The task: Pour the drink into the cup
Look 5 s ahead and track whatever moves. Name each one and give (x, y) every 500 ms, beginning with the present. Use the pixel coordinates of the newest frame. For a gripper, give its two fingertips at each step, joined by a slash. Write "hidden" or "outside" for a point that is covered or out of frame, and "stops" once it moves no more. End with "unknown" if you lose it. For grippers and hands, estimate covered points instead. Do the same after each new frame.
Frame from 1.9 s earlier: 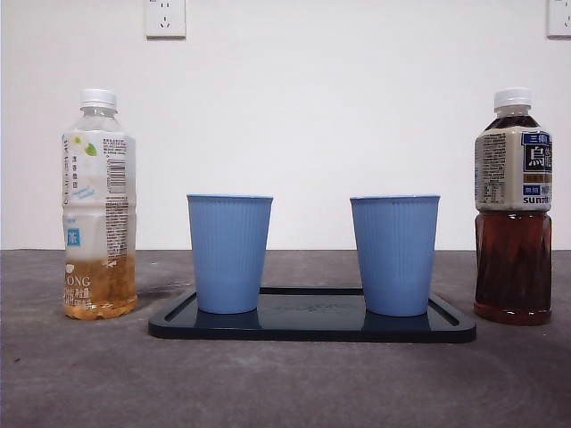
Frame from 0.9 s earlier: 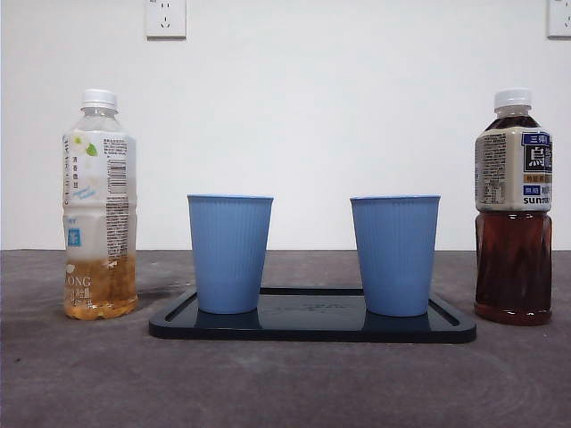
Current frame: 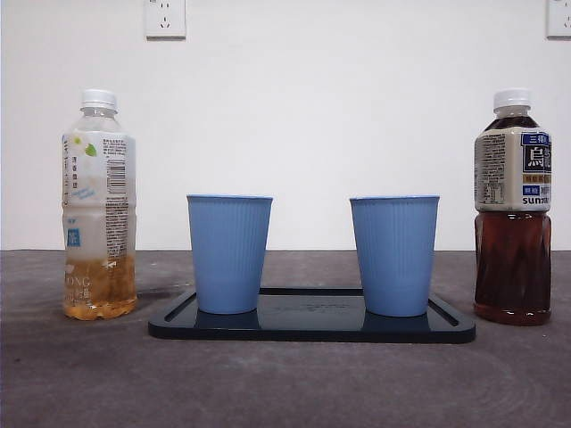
dark oolong tea bottle: (513, 209) (513, 209) (513, 209) (513, 209) (513, 209) (513, 209) (513, 209) (514, 209) (520, 176) (524, 107) (521, 130)
right gripper: outside outside outside outside outside (491, 119)/(569, 134) (463, 184)/(551, 192) (458, 217)/(537, 223) (479, 192)/(532, 190) (503, 138)/(539, 122) (531, 170)/(538, 143)

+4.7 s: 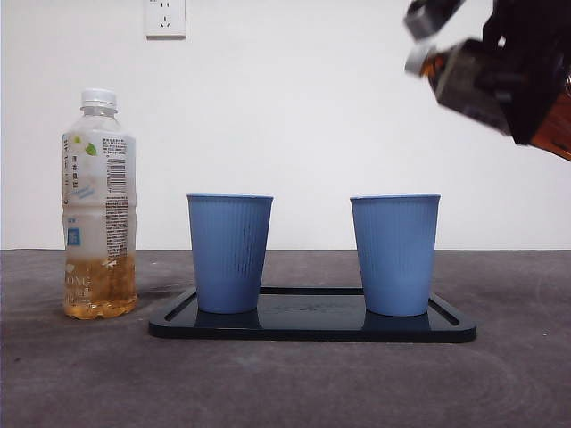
dark oolong tea bottle: (520, 103) (521, 153) (521, 145) (520, 144) (512, 131) (509, 149) (526, 200) (524, 208) stops
right gripper: (519, 143)/(540, 120) (541, 193)/(537, 162) (542, 182)/(536, 153) (539, 181)/(535, 153) (503, 170)/(526, 148) (473, 169)/(525, 164) (483, 211)/(542, 210) (471, 207)/(554, 210) (481, 164)/(565, 167) (509, 45)/(569, 50) outside

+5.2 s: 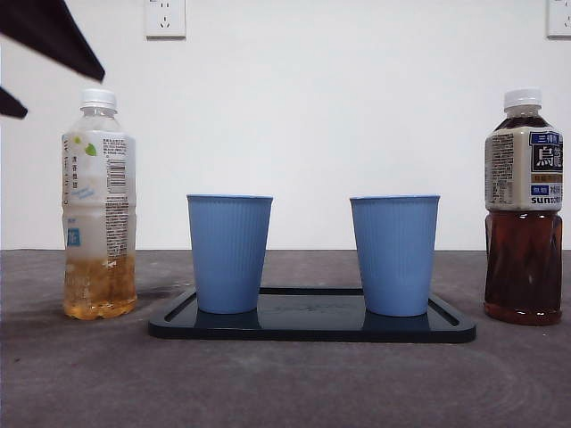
yellow tea bottle with white label: (99, 207) (99, 207) (99, 207) (99, 207) (102, 206) (100, 192) (89, 147) (81, 101) (87, 104) (108, 135) (115, 139)
left gripper: (103, 78)/(25, 114) (107, 141)/(21, 161) (139, 168)/(58, 185) (160, 188)/(79, 202) (157, 200)/(92, 209) (147, 188)/(98, 194) (139, 149)/(92, 154) (132, 114)/(90, 118) (127, 129)/(94, 128) (130, 174)/(107, 166) (128, 182)/(109, 172)

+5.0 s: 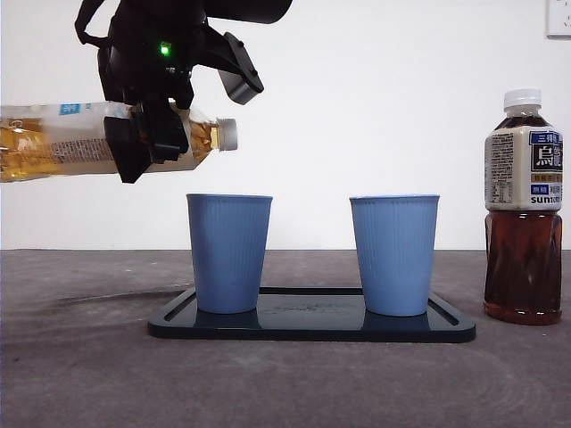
yellow tea bottle with white label: (115, 139) (107, 136) (104, 136) (100, 135) (99, 128) (90, 89) (70, 23) (47, 42) (61, 147) (90, 184) (104, 200)
left gripper: (128, 182)/(110, 172) (118, 180)/(101, 169) (114, 180)/(98, 169) (108, 181)/(94, 169) (108, 174)/(93, 163) (114, 127)/(91, 121) (127, 44)/(84, 51) (99, 49)/(50, 58) (109, 149)/(55, 152) (132, 182)/(76, 187) (145, 196)/(86, 202)

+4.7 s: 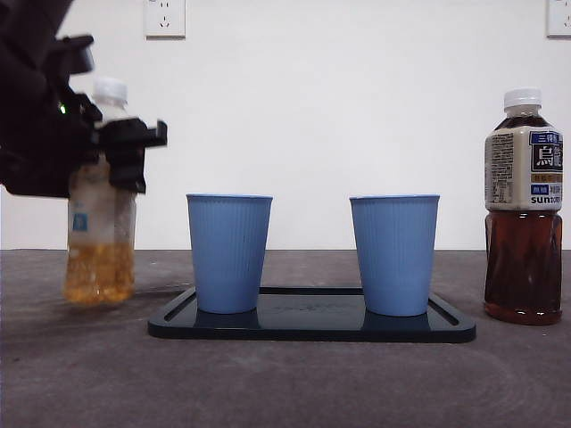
yellow tea bottle with white label: (103, 194) (105, 203) stops
left gripper: (144, 191)/(86, 196) (145, 200)/(86, 205) (157, 189)/(82, 198) (150, 145)/(68, 158) (109, 45)/(29, 52) outside outside outside outside outside outside

